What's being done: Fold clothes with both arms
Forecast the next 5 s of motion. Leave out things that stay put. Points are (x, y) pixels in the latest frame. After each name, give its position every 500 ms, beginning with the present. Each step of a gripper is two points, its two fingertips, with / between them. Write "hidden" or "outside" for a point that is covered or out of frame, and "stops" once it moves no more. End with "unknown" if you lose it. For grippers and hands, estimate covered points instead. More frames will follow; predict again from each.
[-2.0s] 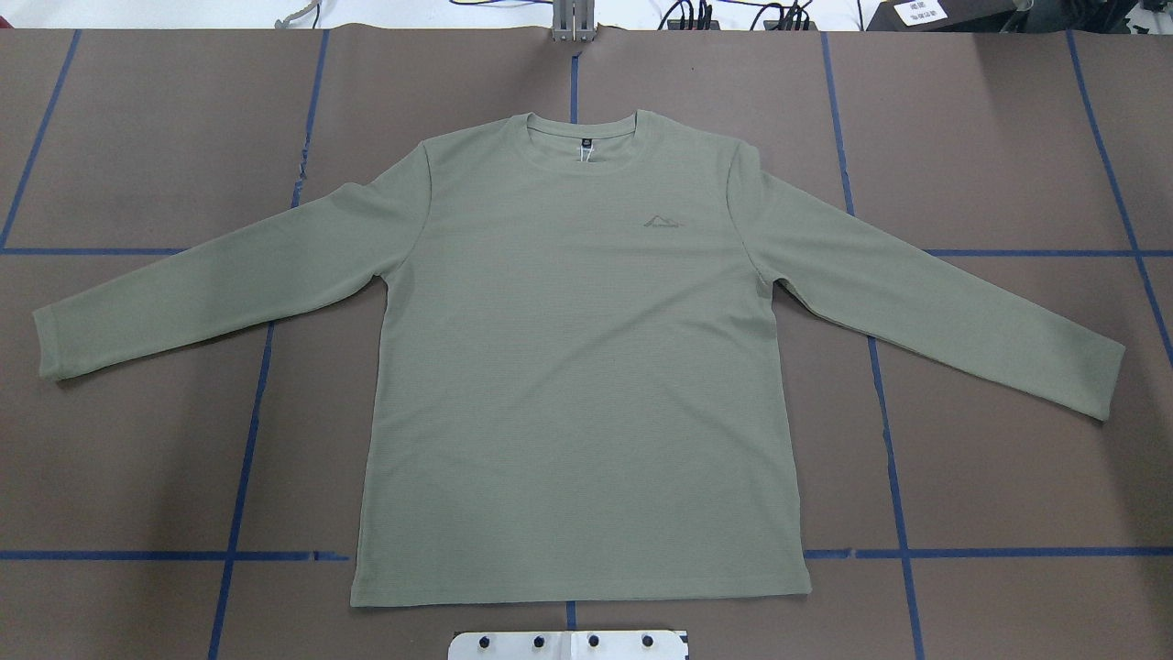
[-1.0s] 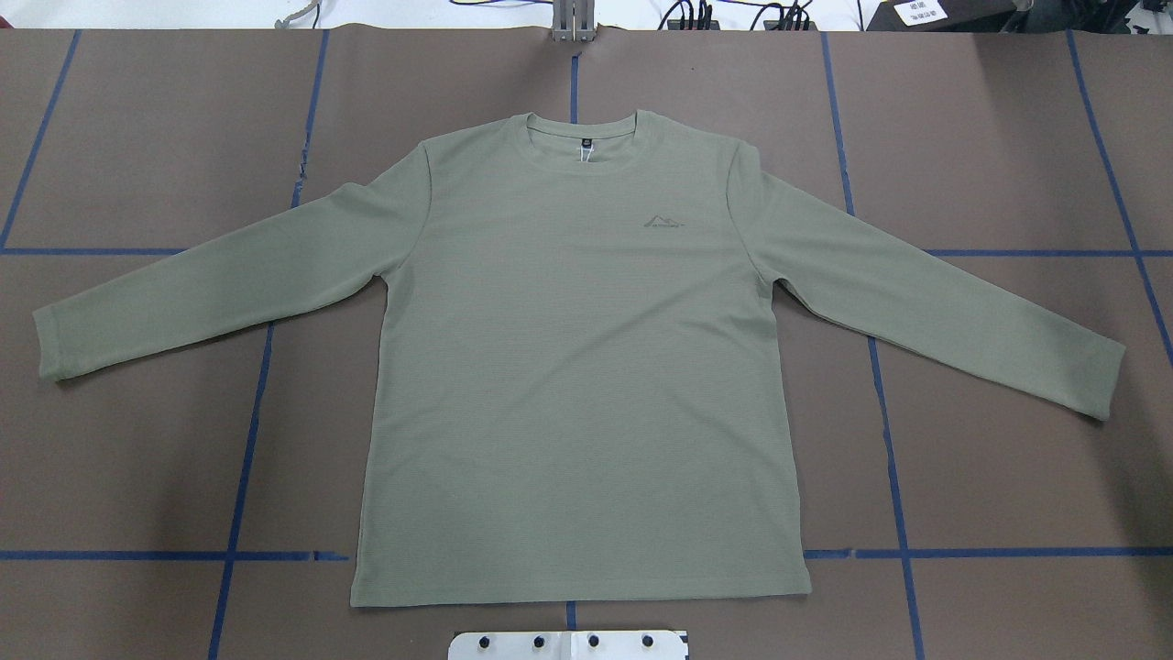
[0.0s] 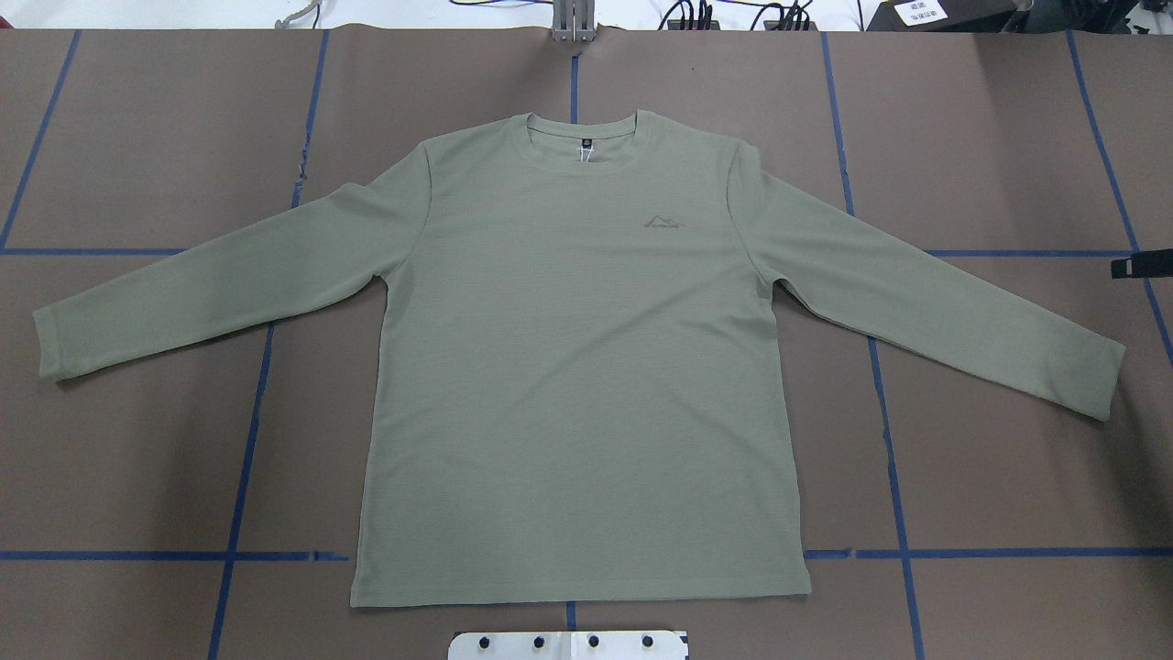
green long-sleeve shirt: (579, 356) (579, 356) (579, 356) (579, 356) (579, 356) (579, 356) (579, 356) (579, 355) (579, 354) (565, 352) (544, 357)
robot's right gripper: (1111, 272)/(1169, 270) (1075, 325)/(1122, 325) (1091, 344)/(1134, 344) (1087, 343)/(1130, 343) (1086, 345)/(1128, 345) (1089, 348)/(1125, 348) (1097, 345)/(1107, 345) (1092, 331)/(1095, 331) (1075, 283)/(1077, 283) (929, 182)/(932, 182) (677, 127)/(681, 127)

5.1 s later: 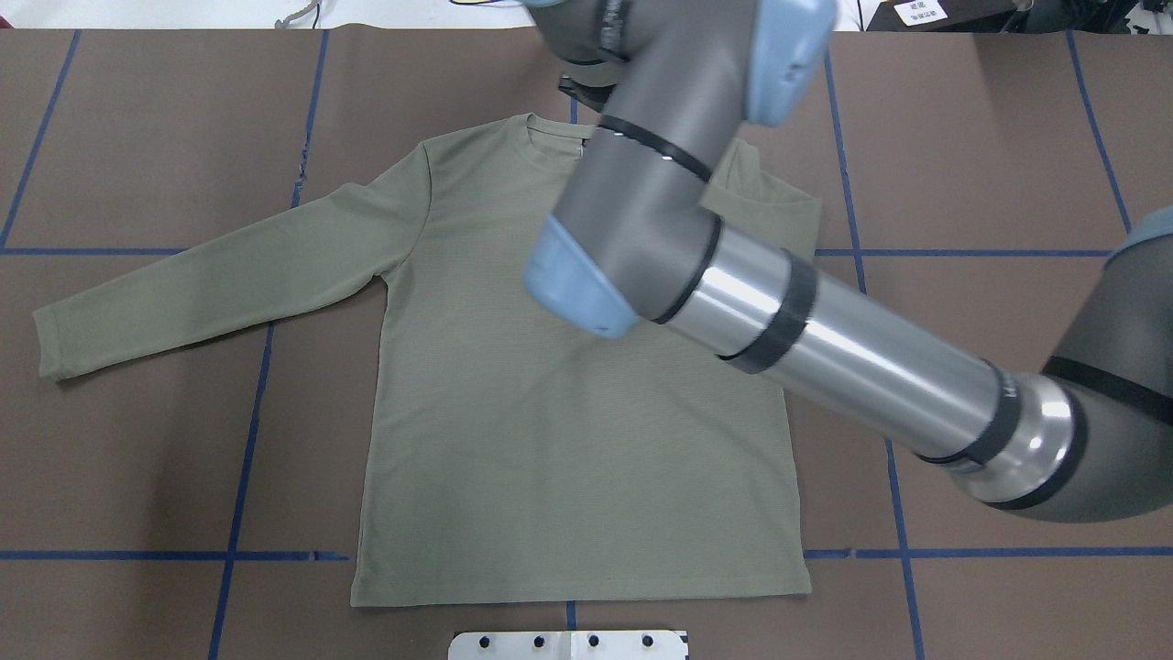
robot's left gripper: outside outside outside outside outside outside outside (19, 308)/(54, 313) (38, 311)/(66, 315) stops
robot's right gripper: (636, 127)/(639, 128) (503, 183)/(506, 183) (436, 189)/(440, 190) (384, 165)/(419, 174) (398, 94)/(477, 113) (607, 88)/(689, 87) (818, 122)/(896, 108) (863, 134)/(942, 119) stops

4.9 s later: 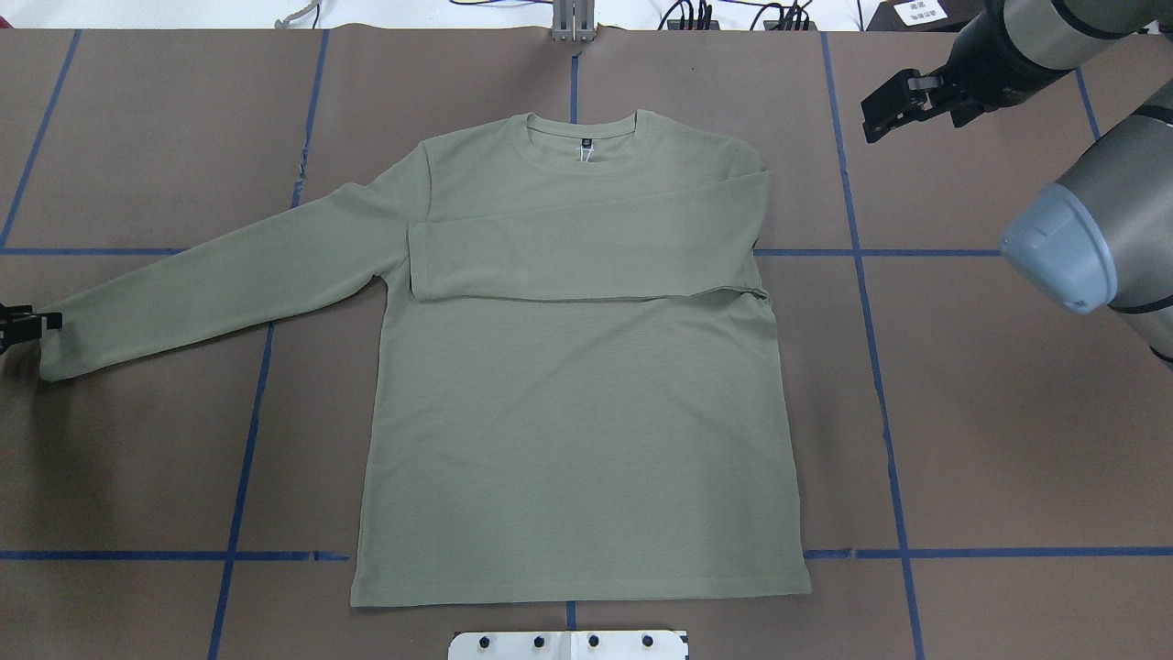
green long-sleeve shirt: (531, 361) (531, 361) (531, 360) (532, 359) (541, 356) (553, 360) (564, 363) (573, 365) stops
robot's left gripper: (36, 314)/(63, 320) (46, 314)/(60, 317) (59, 309)/(61, 309) (73, 271)/(74, 272) (137, 190)/(139, 190) (315, 123)/(317, 123) (536, 118)/(538, 117) (646, 172)/(648, 172) (703, 209)/(705, 209) (712, 215)/(726, 206) (681, 227)/(751, 206)

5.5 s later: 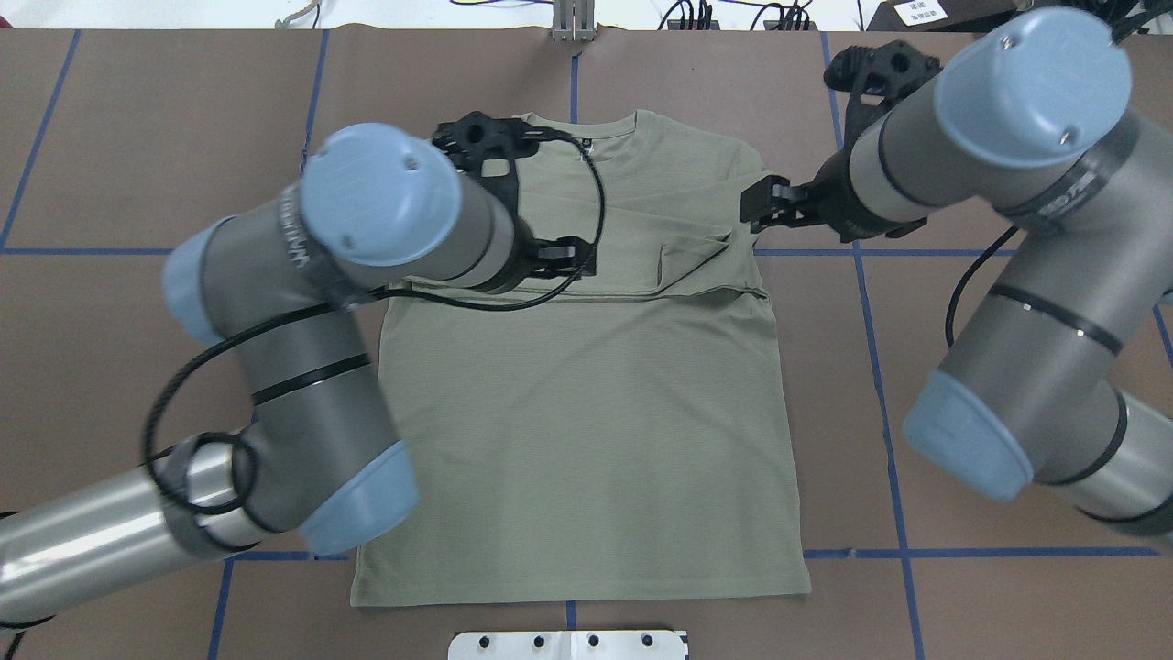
robot's left gripper: (500, 270)/(578, 269) (372, 350)/(447, 345) (335, 483)/(392, 467) (350, 561)/(392, 542) (351, 597)/(394, 579) (349, 603)/(391, 587) (359, 602)/(391, 589) (369, 599)/(382, 593) (376, 590)/(378, 589) (394, 588)/(396, 587) (403, 586)/(405, 585)
robot's right gripper: (753, 229)/(835, 238) (674, 396)/(755, 417) (719, 489)/(786, 511) (737, 499)/(801, 524) (737, 497)/(802, 522) (738, 497)/(803, 521) (738, 496)/(803, 521) (737, 498)/(802, 522) (738, 499)/(802, 523) (762, 520)/(814, 552) (775, 546)/(820, 575)

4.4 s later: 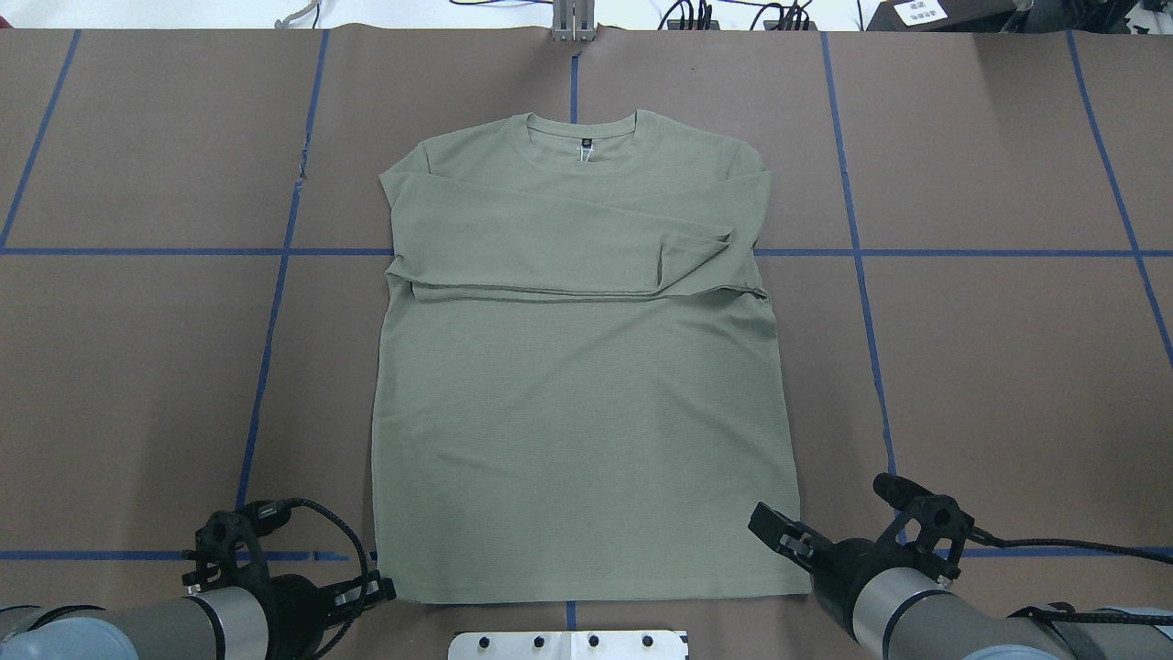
green long-sleeve shirt: (581, 368) (583, 368) (583, 368) (583, 368) (583, 368) (583, 368) (583, 376) (574, 422) (569, 355) (572, 327) (570, 305)
robot's left gripper: (390, 588)/(392, 587) (401, 586)/(403, 585) (403, 586)/(405, 585) (403, 586)/(405, 585) (403, 586)/(405, 585) (404, 587)/(405, 586) (398, 592)/(399, 591) (323, 625)/(325, 624) (373, 481)/(375, 481) (375, 329)/(377, 328) (358, 209)/(361, 209)
robot's right gripper: (755, 511)/(811, 541) (774, 543)/(819, 572) (775, 554)/(821, 581) (776, 559)/(820, 585) (773, 565)/(811, 587) (781, 571)/(783, 572) (790, 553)/(793, 554) (833, 541)/(836, 543) (759, 422)/(762, 424) (731, 302)/(734, 303) (734, 223)/(737, 224)

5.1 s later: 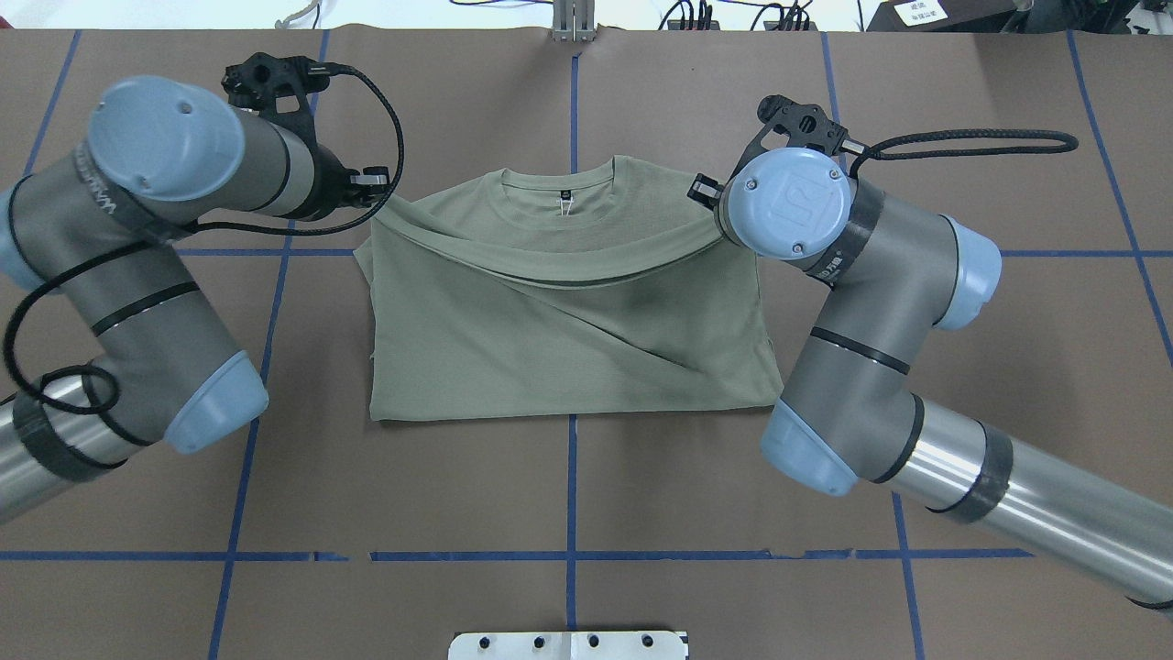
robot's left gripper: (363, 200)/(365, 200) (371, 195)/(373, 195) (373, 201)/(375, 201) (373, 202)/(375, 202) (371, 202)/(376, 202) (333, 206)/(388, 209) (328, 324)/(391, 323) (358, 396)/(411, 391) (384, 402)/(403, 400) (382, 393)/(384, 393) (315, 308)/(317, 308)
robot's right gripper: (733, 215)/(736, 216) (738, 206)/(740, 207) (742, 197)/(744, 198) (743, 188)/(745, 190) (746, 184)/(750, 185) (710, 179)/(752, 191) (703, 182)/(766, 197) (701, 182)/(765, 196) stops

